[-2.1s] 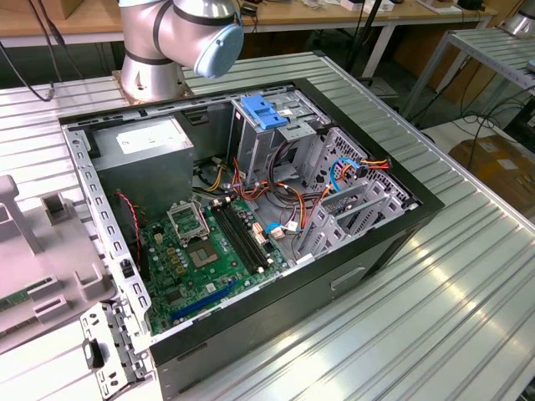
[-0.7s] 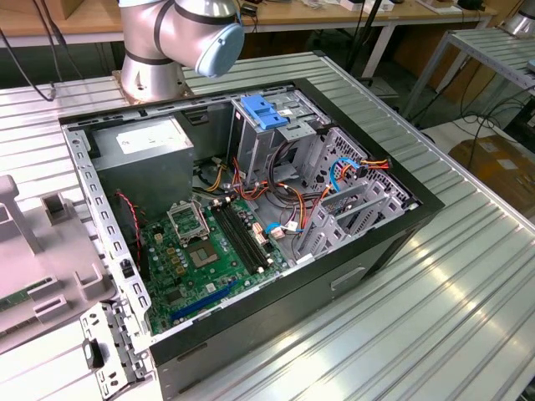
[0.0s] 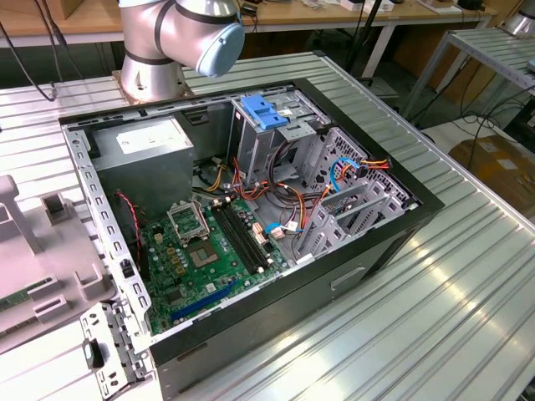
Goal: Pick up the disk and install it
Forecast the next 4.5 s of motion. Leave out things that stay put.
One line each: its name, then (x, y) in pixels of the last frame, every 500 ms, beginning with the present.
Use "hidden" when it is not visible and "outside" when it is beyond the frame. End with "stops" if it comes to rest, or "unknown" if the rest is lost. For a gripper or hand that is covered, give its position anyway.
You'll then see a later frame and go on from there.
hard disk in blue caddy: hidden (3, 119) (4, 117) (6, 113) (8, 106) (10, 100) (13, 91) (16, 83) (19, 79) (23, 74)

